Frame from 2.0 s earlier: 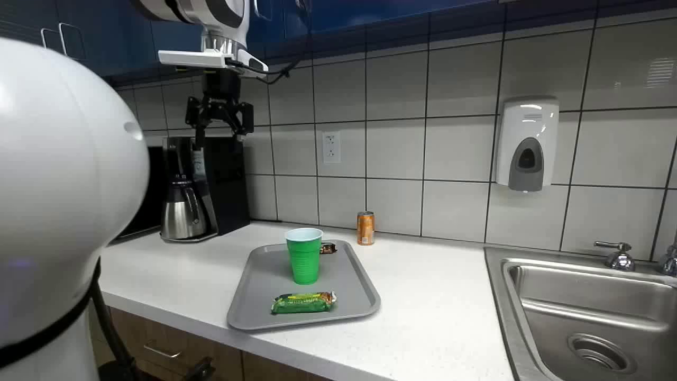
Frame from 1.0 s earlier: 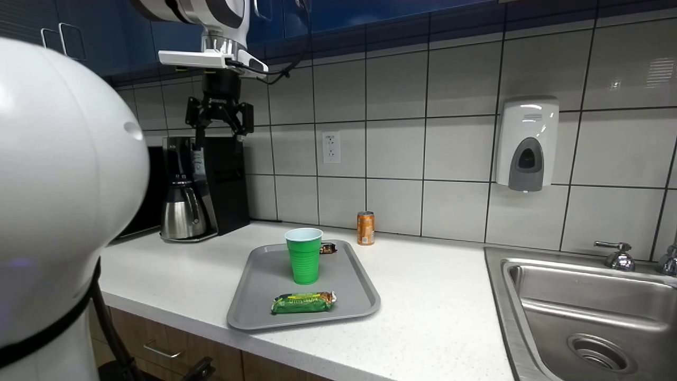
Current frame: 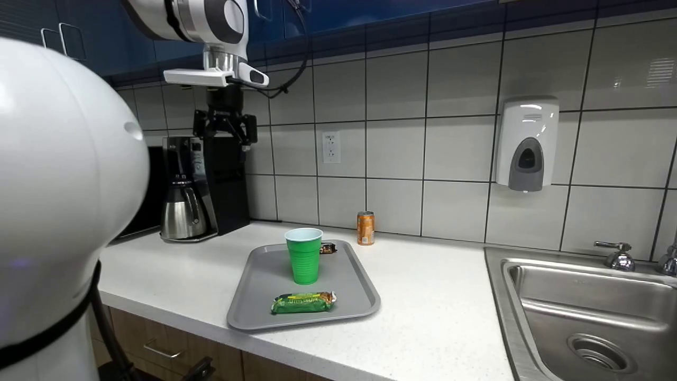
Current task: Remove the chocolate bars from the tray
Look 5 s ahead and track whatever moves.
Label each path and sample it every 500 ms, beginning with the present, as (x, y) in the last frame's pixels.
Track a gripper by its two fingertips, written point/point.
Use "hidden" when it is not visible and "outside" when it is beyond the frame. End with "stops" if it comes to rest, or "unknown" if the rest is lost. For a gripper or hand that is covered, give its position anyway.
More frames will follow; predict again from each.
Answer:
gripper: (241, 161)/(209, 156) (252, 173)/(222, 171) (259, 187)/(234, 185) (263, 196)/(243, 195) (274, 205)/(257, 203) (288, 209)/(274, 205) (292, 213)/(281, 209) (299, 217)/(291, 212) (304, 222)/(299, 216) (309, 232)/(305, 224) (314, 237)/(311, 229)

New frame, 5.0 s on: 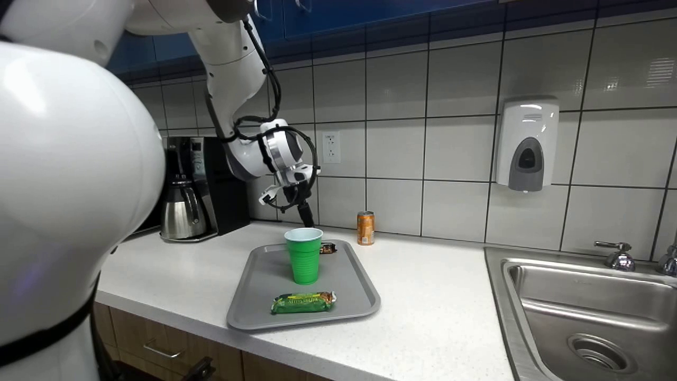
dark-wrapped chocolate bar: (316, 249) (316, 249) (316, 249) (316, 249) (316, 248) (316, 248) (314, 244) (306, 234) (298, 227) (294, 225) (292, 229)
gripper: (314, 237)/(311, 229) (318, 242)/(315, 234) (318, 248)/(315, 240) (319, 252)/(317, 244) (321, 254)/(320, 249) (321, 252)/(320, 249) (319, 247)/(318, 245) (312, 238)/(311, 236) (305, 229)/(304, 227) (301, 228)/(300, 226) (299, 231)/(298, 229)

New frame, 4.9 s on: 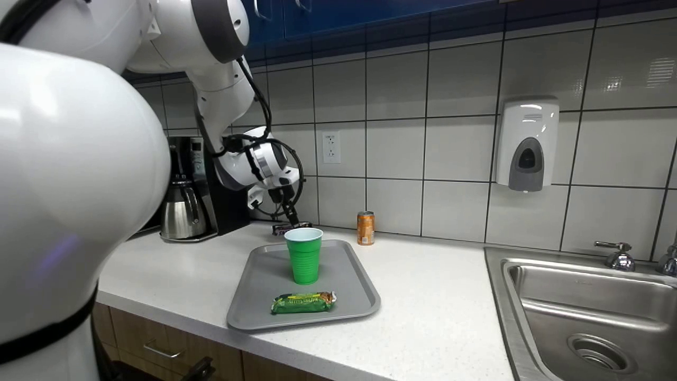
gripper: (299, 231)/(298, 229) (299, 232)/(297, 230) (297, 233)/(295, 229) (297, 231)/(292, 221) (291, 223)/(286, 213) (284, 218)/(278, 208) (275, 215)/(267, 206) (267, 216)/(258, 207) (262, 215)/(251, 205) (255, 213)/(243, 203) (252, 214)/(237, 203)

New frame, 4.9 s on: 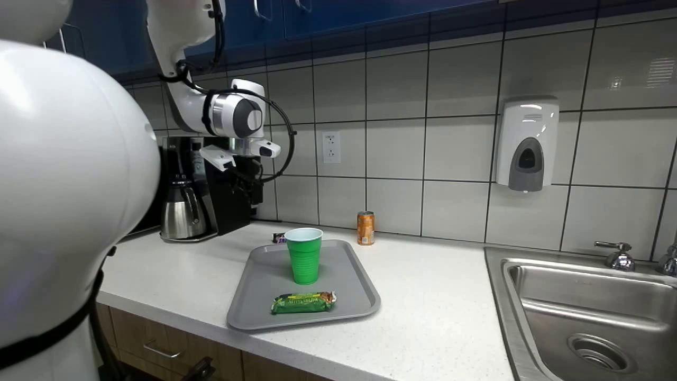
gripper: (252, 214)/(238, 203) (252, 213)/(234, 202) (252, 213)/(230, 202) (249, 210)/(226, 197) (249, 209)/(225, 196) (242, 208)/(216, 197) (228, 206)/(200, 196) (223, 206)/(194, 197) (220, 206)/(189, 197) (218, 208)/(185, 200) (224, 211)/(191, 203)

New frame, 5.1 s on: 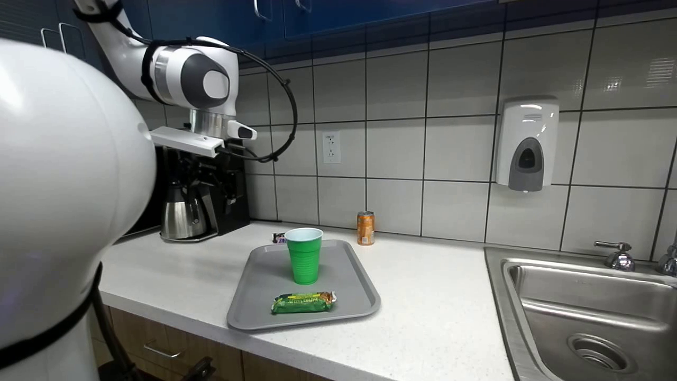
gripper: (225, 212)/(192, 203) (238, 216)/(206, 208) (252, 218)/(221, 211) (262, 224)/(232, 217) (278, 233)/(250, 226) (296, 237)/(268, 232) (301, 241)/(278, 236) (300, 247)/(282, 243) (301, 263)/(286, 258) (303, 280)/(290, 274) (308, 280)/(297, 273)

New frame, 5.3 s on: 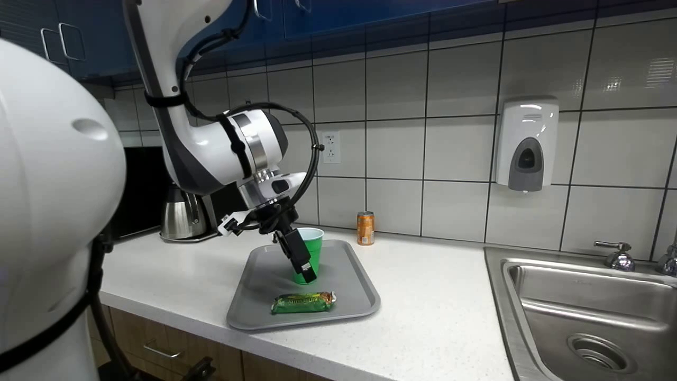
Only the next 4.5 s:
gripper: (311, 280)/(301, 272) (309, 286)/(302, 277) (305, 290)/(301, 279) (305, 293)/(302, 281) (304, 299)/(302, 287) (302, 306)/(301, 292) stops

